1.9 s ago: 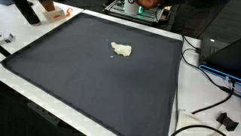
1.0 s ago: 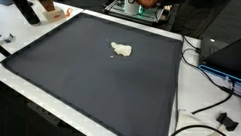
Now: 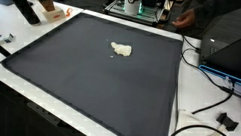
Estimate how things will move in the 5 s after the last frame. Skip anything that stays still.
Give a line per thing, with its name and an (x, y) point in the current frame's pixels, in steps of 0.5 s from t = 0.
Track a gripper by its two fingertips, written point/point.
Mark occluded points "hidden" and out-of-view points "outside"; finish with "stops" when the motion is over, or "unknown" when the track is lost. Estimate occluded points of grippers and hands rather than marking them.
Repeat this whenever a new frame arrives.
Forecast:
white dough scraper with markers: hidden hidden hidden hidden hidden (130, 2) (130, 16) (128, 23) (126, 30) (124, 37) (124, 36)
gripper: outside outside outside outside outside (130, 1)/(131, 1) (130, 21)/(130, 21) (131, 33)/(131, 33) (127, 40)/(128, 40) (124, 43)/(124, 43) (124, 43)/(124, 43)

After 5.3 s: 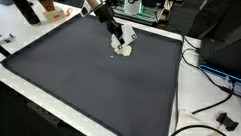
white dough scraper with markers: (124, 36) (125, 33) (131, 22) (136, 11) (135, 7) (135, 3) (133, 1) (131, 3) (128, 8) (125, 13) (123, 19)
gripper: (123, 44)/(123, 44) (124, 41)/(124, 41) (129, 33)/(129, 33) (133, 20)/(133, 21) (135, 8)/(135, 9) (133, 1)/(133, 1) outside/(133, 0) (126, 7)/(126, 8) (120, 15)/(120, 15) (118, 17)/(118, 17) (116, 20)/(116, 20)

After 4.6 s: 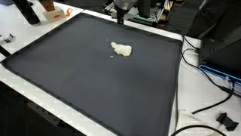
white dough scraper with markers: (124, 14) (122, 20) (122, 24) (122, 27) (121, 28) (120, 30) (121, 30) (123, 27) (124, 24) (124, 22) (125, 21)
gripper: (117, 17)/(117, 18) (116, 21)/(116, 21) (116, 25)/(116, 26) (117, 29)/(117, 30) (117, 30)/(117, 31) (117, 31)/(117, 32) (118, 32)/(118, 33) (121, 31)/(121, 31) (123, 27)/(123, 27) (123, 26)/(124, 26) (124, 24)/(124, 24)

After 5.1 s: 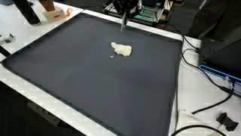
white dough scraper with markers: (125, 20) (123, 23) (116, 32) (114, 39) (114, 41) (112, 43) (111, 45) (111, 45) (111, 44) stops
gripper: (124, 24)/(124, 24) (122, 25)/(123, 26) (115, 35)/(116, 35) (114, 43)/(115, 43) (114, 45)/(115, 45) (112, 46)/(113, 46) (111, 48)/(112, 48) (111, 48)/(112, 48) (111, 48)/(112, 48) (112, 47)/(112, 47) (112, 46)/(113, 46)

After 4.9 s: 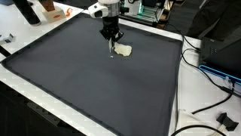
white dough scraper with markers: (112, 43) (113, 42) (114, 40) (115, 38) (116, 37) (115, 38) (113, 41) (112, 43) (111, 46) stops
gripper: (112, 46)/(113, 46) (113, 45)/(114, 45) (114, 43)/(115, 43) (116, 41)/(116, 41) (116, 40)/(117, 40) (115, 41)/(116, 41) (114, 44)/(114, 44) (112, 46)/(113, 46) (111, 49)/(112, 49) stops

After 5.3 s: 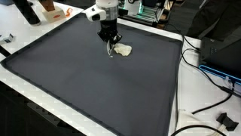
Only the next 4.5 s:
white dough scraper with markers: (110, 45) (108, 42) (107, 40) (111, 32) (115, 23) (121, 18) (128, 13) (124, 14) (121, 18) (117, 21)
gripper: (110, 48)/(111, 48) (108, 46)/(109, 46) (106, 43)/(107, 43) (108, 37)/(109, 37) (113, 27)/(114, 27) (120, 21)/(121, 22) (123, 20)/(124, 20) (120, 20)/(120, 20) (114, 22)/(115, 23) (112, 24)/(112, 24)

